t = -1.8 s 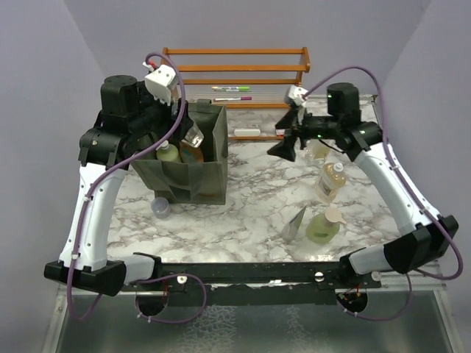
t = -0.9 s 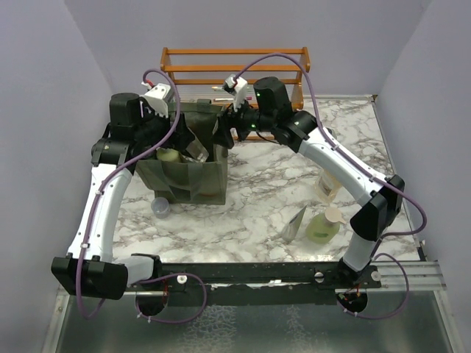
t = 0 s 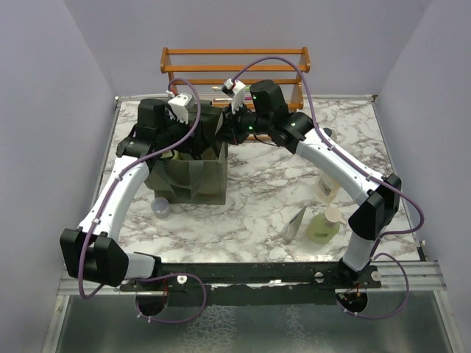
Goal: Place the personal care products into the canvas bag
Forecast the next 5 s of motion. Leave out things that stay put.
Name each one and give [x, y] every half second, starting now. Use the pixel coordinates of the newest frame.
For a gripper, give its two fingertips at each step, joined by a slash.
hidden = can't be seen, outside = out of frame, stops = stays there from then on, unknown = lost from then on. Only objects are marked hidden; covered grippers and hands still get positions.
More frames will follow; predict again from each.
robot's left gripper: [192, 137]/[210, 143] [195, 133]/[214, 140] [196, 130]/[215, 135] [197, 131]/[216, 136] [198, 136]/[217, 142] [198, 144]/[216, 150] [198, 144]/[217, 150] [195, 141]/[217, 148] [191, 130]/[215, 139] [183, 117]/[209, 127] [166, 108]/[195, 120]
robot's right gripper: [214, 138]/[215, 137] [215, 137]/[217, 136] [217, 139]/[220, 137] [218, 144]/[226, 137] [233, 137]/[242, 125] [251, 131]/[262, 120] [264, 131]/[276, 116] [272, 133]/[287, 117] [283, 134]/[303, 116] [307, 136]/[332, 122] [314, 141]/[340, 131]

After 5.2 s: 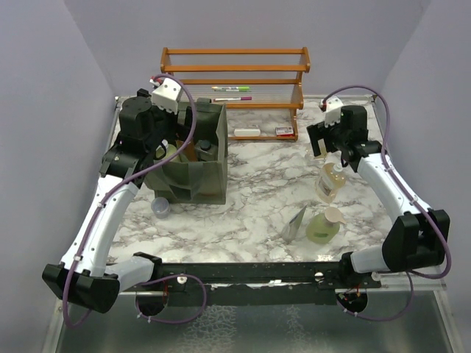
clear bottle with yellow label: [319, 148] [319, 148] [317, 150] [295, 165] [278, 183] [275, 187] [276, 187] stops
robot's left gripper: [161, 108]/[191, 119] [158, 105]/[188, 116] [156, 103]/[187, 114] [160, 94]/[191, 107] [174, 98]/[201, 115] [192, 106]/[213, 129] [220, 113]/[234, 138] [266, 149]/[267, 177] [273, 162]/[270, 187] [282, 163]/[279, 186] [280, 173]/[280, 196]
robot's right gripper: [314, 144]/[339, 134] [315, 140]/[339, 132] [313, 142]/[331, 136] [295, 156]/[309, 145] [274, 188]/[277, 169] [275, 188]/[280, 162] [284, 161]/[299, 138] [324, 133]/[348, 123] [323, 139]/[346, 129] stops

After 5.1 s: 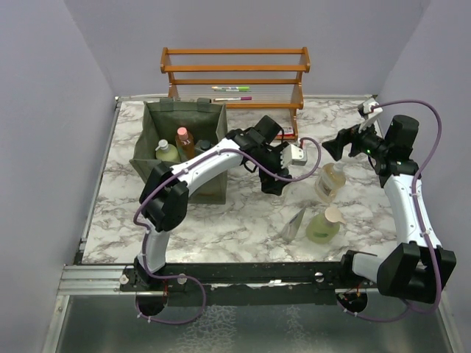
clear bottle with yellow label: [279, 185] [279, 188] [279, 188] [273, 190] [265, 165] [253, 133] [198, 119] [175, 134] [182, 142] [194, 143] [206, 142]
robot's left gripper: [280, 172]/[281, 195] [283, 167]/[287, 190] [284, 171]/[287, 188] [279, 172]/[281, 191] [274, 143]/[275, 168] [247, 109]/[252, 139] [177, 92]/[193, 120] [164, 112]/[181, 133] [176, 122]/[189, 144] [198, 129]/[206, 151] [212, 131]/[216, 152]
robot's right gripper: [324, 143]/[344, 131] [324, 143]/[344, 131] [323, 144]/[344, 132] [323, 146]/[343, 134] [322, 146]/[340, 130] [303, 141]/[316, 118] [251, 141]/[259, 118] [216, 142]/[228, 124] [213, 138]/[227, 124] [222, 135]/[227, 130] [226, 135]/[227, 134]

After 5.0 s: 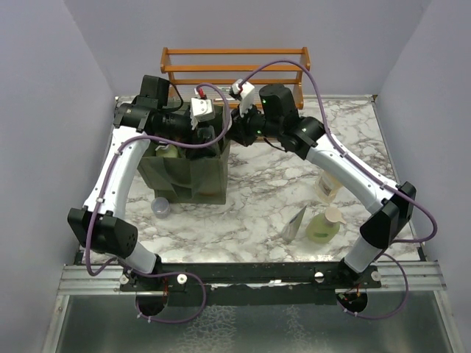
robot's left gripper: [213, 131]/[216, 152] [218, 131]/[220, 152] [221, 125]/[223, 145] [222, 128]/[223, 149] [223, 135]/[224, 154] [223, 138]/[224, 157] stops
robot's right gripper: [226, 135]/[227, 134] [228, 138]/[228, 137] [227, 138]/[228, 138] [229, 137]/[230, 136] [230, 138]/[231, 137] [231, 138]/[232, 138] [231, 141]/[231, 140] [229, 132]/[229, 131] [243, 130]/[244, 129] [238, 137]/[242, 132] [226, 147]/[233, 140]

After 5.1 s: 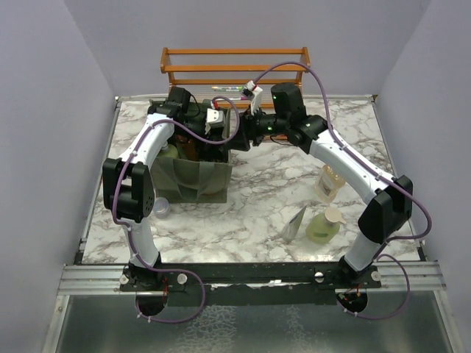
robot's right gripper: [225, 147]/[232, 140] [222, 148]/[230, 140] [223, 146]/[227, 143] [225, 144]/[226, 143] [225, 142]/[225, 142] [225, 141]/[225, 140] [225, 140]/[228, 136] [229, 139]/[234, 133] [233, 140]/[238, 134] stops

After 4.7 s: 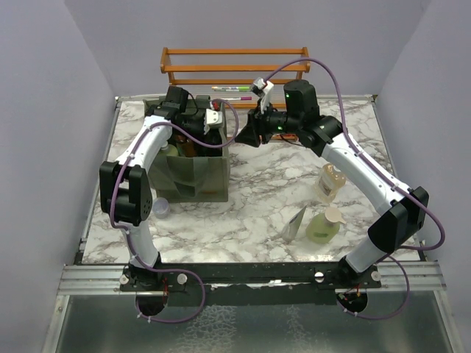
robot's left gripper: [221, 135]/[222, 154] [219, 132]/[220, 151] [216, 125]/[218, 146] [212, 124]/[215, 146] [215, 128]/[218, 147] [218, 133]/[220, 151] [219, 135]/[220, 154] [219, 129]/[221, 151] [217, 121]/[220, 145] [205, 107]/[212, 134] [189, 99]/[204, 126]
robot's right gripper: [235, 139]/[240, 133] [237, 138]/[242, 132] [239, 137]/[244, 130] [243, 135]/[249, 127] [245, 138]/[251, 130] [247, 138]/[252, 131] [248, 138]/[253, 130] [249, 138]/[255, 131] [250, 138]/[256, 130] [266, 133]/[274, 124] [300, 137]/[320, 123]

